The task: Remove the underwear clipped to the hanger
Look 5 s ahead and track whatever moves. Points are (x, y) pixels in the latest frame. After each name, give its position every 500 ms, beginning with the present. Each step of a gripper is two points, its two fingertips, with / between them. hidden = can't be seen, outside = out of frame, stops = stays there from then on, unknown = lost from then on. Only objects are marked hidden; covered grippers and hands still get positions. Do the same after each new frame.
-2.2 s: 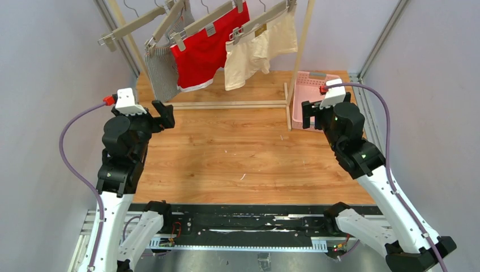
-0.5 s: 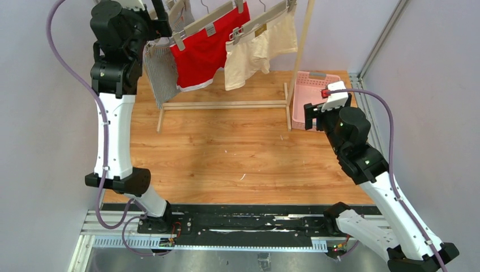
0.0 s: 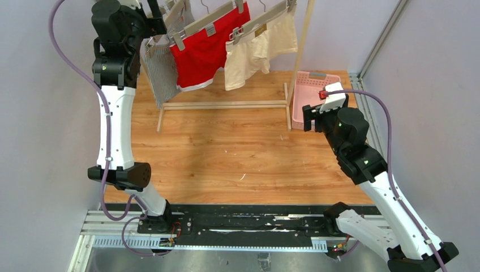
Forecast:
grey striped underwear: (165, 63) (165, 63) (169, 61) (173, 57) (177, 52) (179, 50) (173, 66) (176, 117) (182, 144) (186, 152) (187, 156)
beige two-clip hanger: (167, 23) (167, 23) (169, 20) (171, 18) (172, 17) (170, 16) (164, 30) (167, 89) (172, 121) (176, 130) (180, 135)
red underwear: (204, 53) (204, 53) (207, 51) (207, 51) (205, 52) (206, 52) (207, 53) (208, 52) (212, 50) stops
robot's left gripper: (130, 15)/(160, 12) (140, 22)/(168, 21) (150, 25)/(170, 24) (164, 27)/(166, 26) (172, 24)/(172, 24) (168, 23)/(169, 23) (161, 36)/(162, 36) (166, 101)/(167, 101) (170, 132)/(171, 132) (174, 139)/(174, 139) (175, 142)/(175, 142)
robot's right gripper: (304, 110)/(328, 103) (302, 112)/(325, 104) (302, 113)/(324, 105) (300, 114)/(322, 106) (302, 113)/(324, 106) (299, 114)/(320, 107) (298, 114)/(318, 107) (293, 113)/(313, 106) (285, 115)/(302, 107) (286, 112)/(304, 104) (290, 114)/(308, 106)

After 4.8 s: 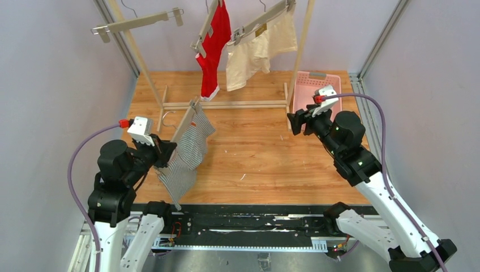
grey striped underwear: (187, 155) (189, 159) (197, 164) (209, 170) (231, 165) (232, 162) (230, 160) (225, 168) (211, 180) (211, 176) (213, 169)
beige two-clip hanger: (179, 133) (184, 139) (200, 142) (218, 146) (232, 146) (233, 143) (233, 140) (235, 138) (236, 133) (234, 125) (234, 119)
robot's left gripper: (175, 142)/(176, 142) (178, 149)/(179, 149) (199, 149)/(200, 149) (209, 153)/(209, 154) (221, 153)/(222, 153) (222, 149)/(222, 150) (223, 147)/(223, 147) (222, 148)/(223, 149) (224, 140)/(224, 140) (226, 133)/(226, 134) (224, 123)/(224, 123)
robot's right gripper: (288, 113)/(306, 105) (288, 116)/(306, 108) (277, 109)/(297, 100) (277, 101)/(291, 89) (271, 118)/(275, 100) (264, 127)/(267, 110) (261, 131)/(262, 115) (262, 127)/(262, 124) (263, 117)/(272, 103) (276, 123)/(294, 115) (271, 123)/(288, 116)

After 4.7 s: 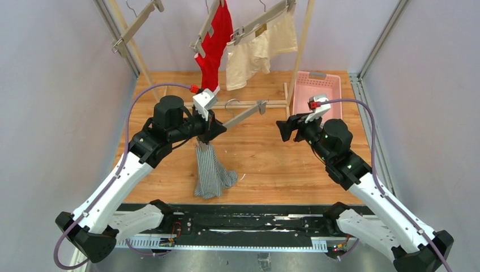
grey striped underwear: (211, 174) (215, 165) (225, 166) (228, 164) (231, 162) (233, 161) (236, 159) (237, 158) (241, 159) (246, 161) (248, 163)
beige two-clip hanger: (233, 122) (235, 117) (239, 112) (239, 104) (242, 100) (245, 98) (246, 97) (248, 100) (252, 101) (253, 102) (251, 106)
robot's left gripper: (226, 128)/(226, 128) (226, 121)/(226, 122) (230, 124)/(230, 125) (228, 119)/(228, 119) (232, 117)/(233, 118) (233, 116)/(233, 116) (235, 113)/(235, 113) (232, 114)/(235, 125) (226, 124)/(232, 134) (231, 132)/(232, 137) (229, 125)/(231, 134)
robot's right gripper: (278, 121)/(296, 114) (266, 122)/(281, 113) (249, 111)/(260, 102) (246, 111)/(254, 99) (242, 107)/(248, 94) (240, 97)/(241, 91) (241, 94)/(241, 92) (243, 96)/(243, 94) (249, 98)/(250, 97) (249, 99)/(249, 97) (245, 105)/(245, 104)

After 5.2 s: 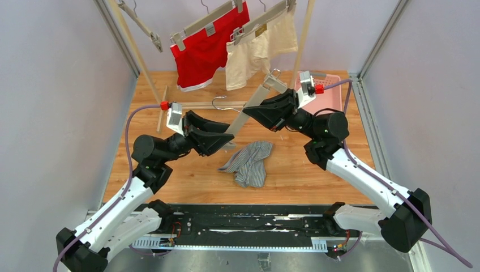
beige two-clip hanger: (250, 109) (247, 108) (243, 107) (230, 98) (212, 76) (184, 43) (160, 59) (139, 59) (139, 54) (155, 46) (155, 40)
robot's left gripper: (231, 126)/(233, 134) (232, 129)/(234, 135) (231, 131)/(232, 132) (221, 126)/(221, 127) (208, 108)/(209, 108) (181, 66)/(182, 67) (154, 93)/(155, 93) (140, 88)/(141, 88) (131, 86)/(132, 86) (153, 72)/(154, 72) (147, 66)/(147, 66)
robot's right gripper: (244, 107)/(244, 105) (240, 108)/(240, 106) (240, 112)/(241, 103) (247, 119)/(254, 101) (251, 122)/(261, 105) (264, 114)/(276, 102) (261, 107)/(271, 98) (258, 109)/(267, 100) (258, 114)/(266, 105) (254, 140)/(264, 130) (255, 170)/(266, 157)

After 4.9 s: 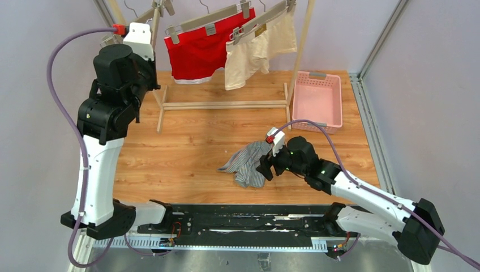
grey striped underwear: (248, 163) (248, 163) (246, 166) (244, 166) (249, 159) (273, 133) (304, 113) (314, 102) (313, 105) (312, 112) (312, 113)
beige two-clip hanger: (155, 39) (156, 43) (153, 31) (155, 25) stops
robot's left gripper: (150, 66)/(151, 67) (151, 66)/(152, 66) (147, 52)/(148, 52) (153, 42)/(153, 42) (154, 36)/(155, 36) (156, 33)/(157, 32) (140, 39)/(151, 38) (134, 42)/(145, 42) (164, 27)/(177, 30) (167, 10)/(185, 14) (178, 14)/(195, 19)
robot's right gripper: (256, 168)/(268, 155) (248, 171)/(259, 158) (242, 171)/(249, 163) (244, 168)/(244, 168) (249, 156)/(250, 155) (276, 126)/(277, 126) (314, 106)/(316, 106) (325, 93)/(327, 93) (313, 102)/(326, 102) (309, 103)/(326, 102) (309, 99)/(327, 98)

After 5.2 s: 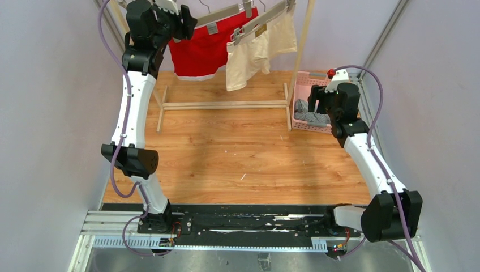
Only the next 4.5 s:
red underwear: (205, 47) (212, 47) (213, 49) (218, 43) (222, 38) (218, 37) (216, 40) (212, 76) (205, 135) (220, 155)
beige three-clip hanger: (211, 20) (217, 19) (213, 19) (214, 17) (214, 14) (209, 14) (204, 19) (200, 56) (198, 116) (213, 135)
robot's left gripper: (182, 15)/(196, 19) (193, 23)/(203, 27) (198, 27)/(204, 29) (202, 29)/(206, 31) (206, 31)/(207, 31) (202, 26)/(202, 26) (197, 32)/(198, 33) (195, 59)/(196, 59) (188, 133)/(188, 133) (201, 152)/(201, 153)
robot's right gripper: (309, 98)/(326, 97) (311, 96)/(330, 94) (312, 96)/(331, 94) (312, 97)/(331, 95) (311, 97)/(330, 94) (308, 98)/(327, 95) (307, 98)/(326, 95) (306, 98)/(325, 95) (289, 107)/(304, 101) (270, 107)/(276, 95)

